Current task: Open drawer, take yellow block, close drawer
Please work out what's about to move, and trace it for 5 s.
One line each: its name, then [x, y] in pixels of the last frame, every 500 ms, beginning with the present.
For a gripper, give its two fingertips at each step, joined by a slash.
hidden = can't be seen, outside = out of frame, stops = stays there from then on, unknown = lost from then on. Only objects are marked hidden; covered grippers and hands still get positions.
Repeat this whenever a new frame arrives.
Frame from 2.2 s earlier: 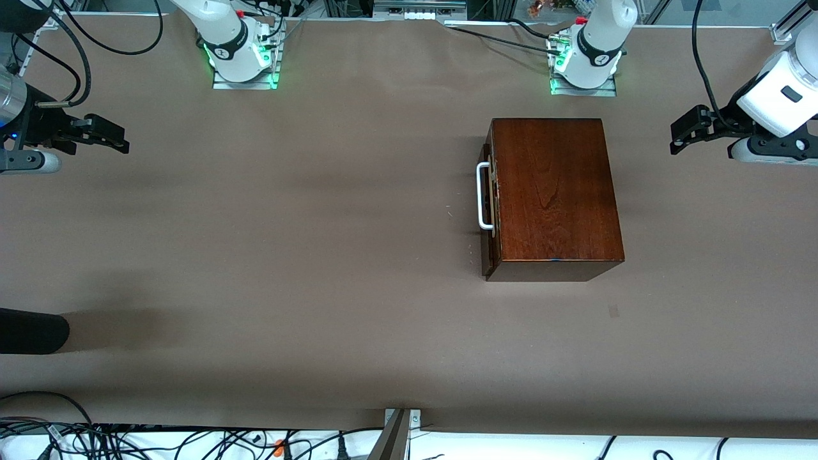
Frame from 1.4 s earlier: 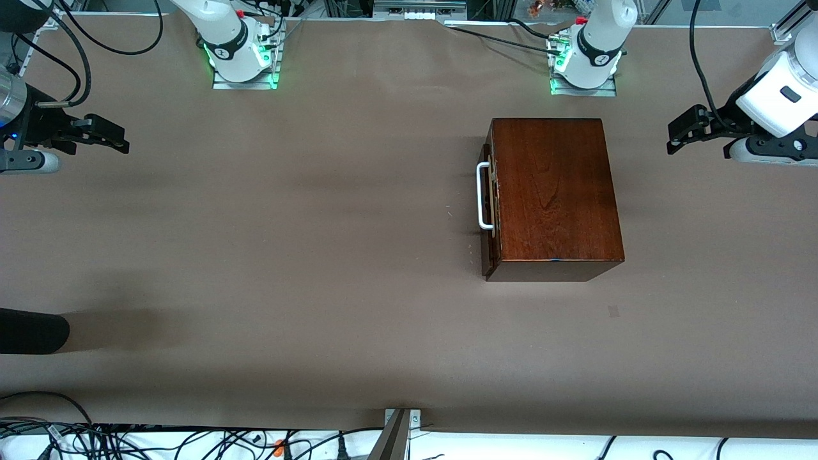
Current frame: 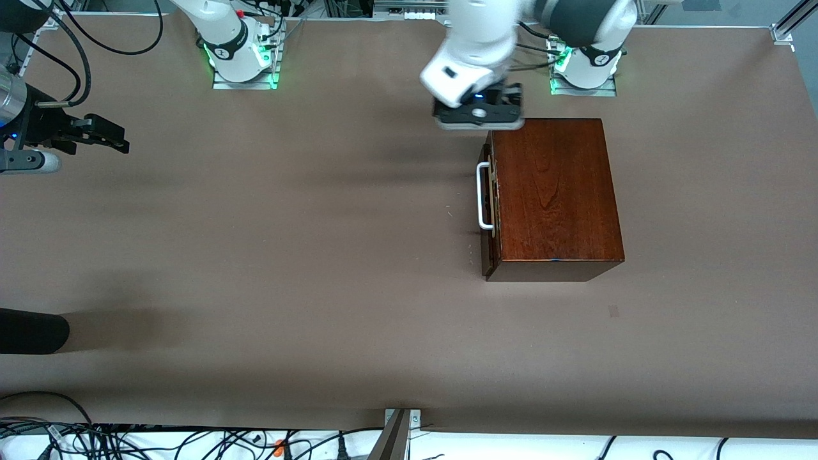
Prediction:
wooden drawer with white handle: [543, 199] [543, 199] [543, 199] [543, 199] [543, 199] [543, 199] [543, 199] [531, 199] [517, 199] [503, 199] [491, 199]
robot's left gripper: [450, 123]/[496, 123] [436, 150]/[478, 150] [441, 176]/[479, 176] [446, 187]/[482, 187] [447, 193]/[482, 193] [447, 198]/[482, 198] [445, 199]/[480, 198] [434, 200]/[468, 199] [421, 200]/[455, 198] [405, 200]/[439, 198] [396, 201]/[431, 198]

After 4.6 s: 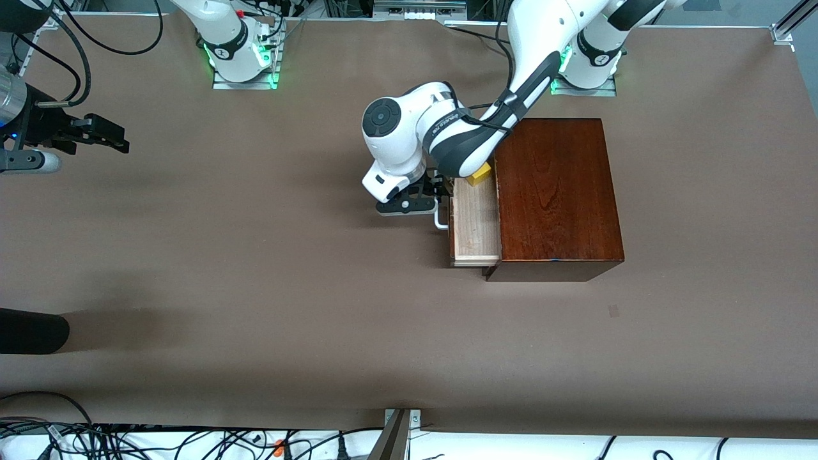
wooden drawer with white handle: [501, 199] [489, 199] [477, 199] stops
yellow block: [477, 170] [465, 171] [453, 171] [449, 172] stops
robot's left gripper: [402, 200]/[437, 198] [395, 201]/[430, 198] [378, 201]/[413, 198] [369, 202]/[405, 200] [394, 179]/[437, 176] [496, 174]/[544, 171] [614, 170]/[664, 172] [680, 152]/[732, 158] stops
robot's right gripper: [76, 149]/[125, 148] [76, 149]/[125, 148] [76, 149]/[125, 148] [76, 149]/[125, 148] [76, 149]/[124, 148] [76, 149]/[124, 148] [76, 149]/[124, 148] [76, 149]/[124, 148] [78, 149]/[126, 148] [183, 157]/[224, 145] [314, 150]/[356, 137]

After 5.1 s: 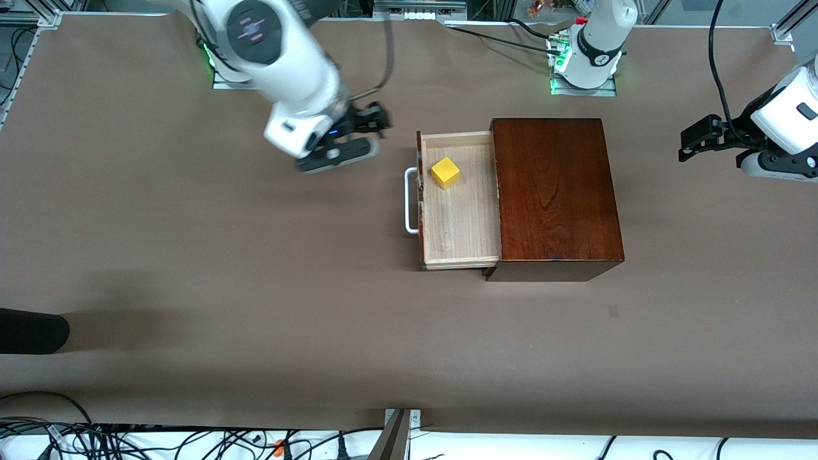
yellow block: [445, 172] [445, 172] [445, 172] [445, 172] [445, 172] [445, 172] [446, 170] [427, 164] [315, 212] [213, 242] [220, 243]
robot's left gripper: [682, 156]/[735, 162] [682, 156]/[735, 162] [682, 156]/[735, 162] [679, 156]/[733, 162] [678, 156]/[731, 162] [678, 156]/[731, 162] [678, 156]/[731, 162] [678, 156]/[731, 162] [671, 155]/[725, 162] [601, 143]/[652, 160] [504, 111]/[548, 140]
robot's right gripper: [334, 147]/[377, 135] [419, 150]/[459, 137] [437, 171]/[473, 157] [435, 185]/[464, 171] [436, 184]/[464, 170] [436, 183]/[464, 169] [435, 176]/[453, 168] [423, 161]/[446, 153] [304, 207]/[330, 207] [198, 241]/[221, 243] [209, 241]/[229, 244]

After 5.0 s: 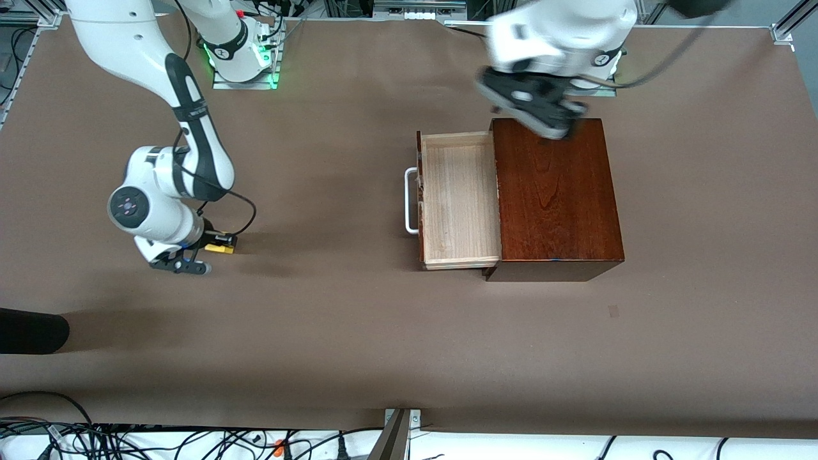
wooden drawer with white handle: [472, 199] [472, 199] [472, 199] [472, 199] [472, 199] [472, 199] [478, 199] [499, 199] [512, 199] [526, 199] [543, 199]
robot's left gripper: [500, 111]/[544, 139] [412, 89]/[428, 126] [397, 112]/[391, 148] [397, 149]/[390, 181] [406, 164]/[399, 196] [414, 170]/[409, 203] [424, 166]/[420, 199] [443, 169]/[441, 204] [450, 170]/[449, 205] [470, 170]/[469, 205] [490, 174]/[492, 209]
robot's right gripper: [210, 241]/[229, 243] [201, 235]/[234, 240] [167, 226]/[205, 229] [92, 201]/[138, 203] [72, 185]/[120, 186] [70, 173]/[117, 175] [63, 165]/[112, 166] stops

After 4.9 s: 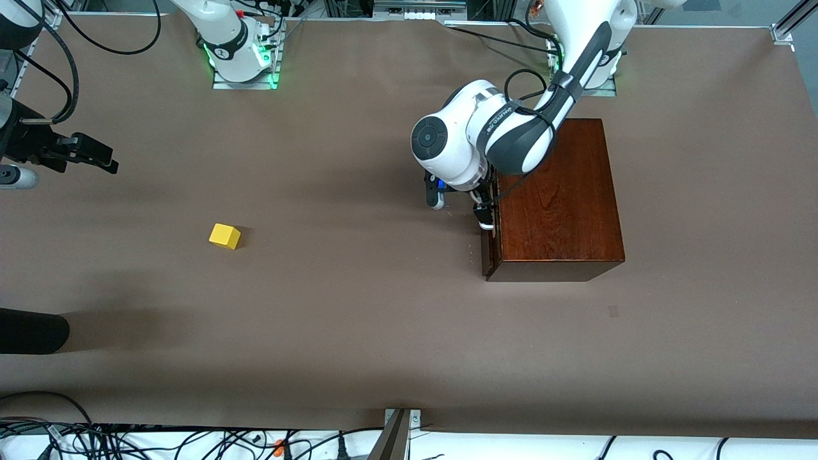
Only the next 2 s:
robot's left gripper: [490, 174]/[492, 209] [477, 175]/[484, 210] [440, 157]/[464, 188] [507, 161]/[552, 183] [617, 169]/[671, 181]

